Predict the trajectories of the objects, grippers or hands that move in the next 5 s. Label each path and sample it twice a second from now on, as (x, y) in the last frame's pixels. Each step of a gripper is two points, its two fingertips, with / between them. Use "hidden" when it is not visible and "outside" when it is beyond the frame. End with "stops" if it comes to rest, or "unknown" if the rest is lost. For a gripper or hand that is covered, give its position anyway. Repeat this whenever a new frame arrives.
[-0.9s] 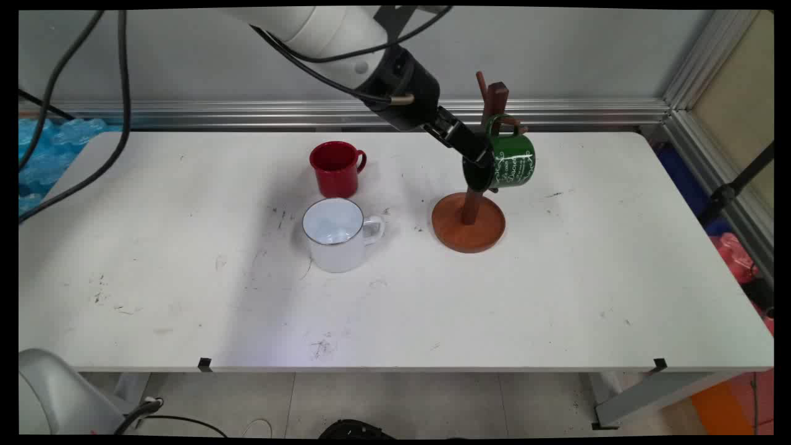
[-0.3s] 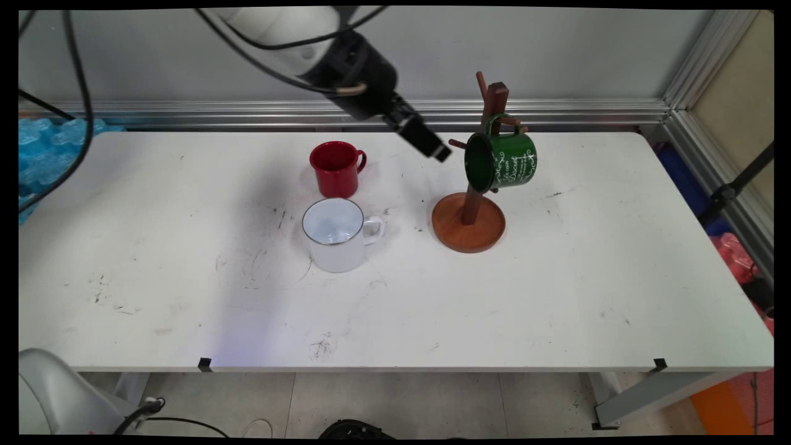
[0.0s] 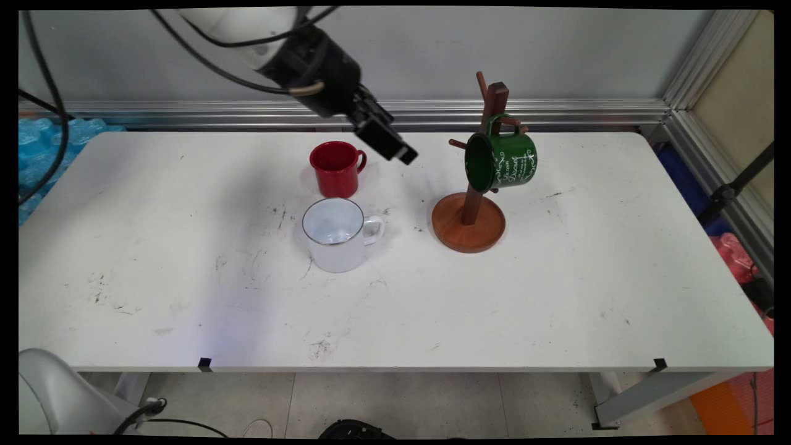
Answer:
black robot gripper: (412, 159)/(392, 125) (380, 162)/(367, 118) (382, 152)/(373, 106) (433, 158)/(421, 121) (484, 163)/(470, 136) (512, 171)/(490, 142) (523, 173)/(498, 147) (534, 174)/(506, 151) (534, 169)/(507, 151) (523, 165)/(507, 155) (518, 163)/(508, 158)

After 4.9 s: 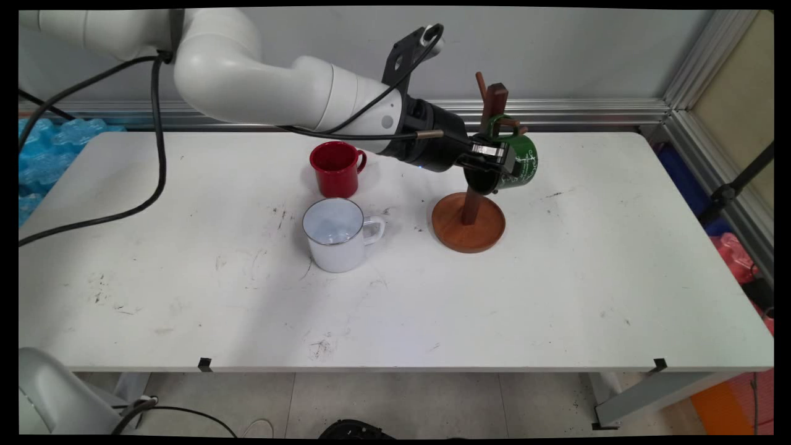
green mug with white lettering: (502, 161) (511, 161) (522, 157) (529, 163) (527, 180) (497, 201) (451, 226) (389, 246) (338, 263) (316, 275) (313, 281)
black robot gripper: (517, 163)/(507, 158) (526, 162)/(516, 157) (538, 159)/(528, 154) (547, 168)/(536, 162) (544, 190)/(534, 183) (510, 220)/(502, 211) (456, 250)/(452, 239) (386, 270)/(386, 259) (330, 289)/(332, 278) (305, 302)/(308, 291) (302, 308)/(306, 297)

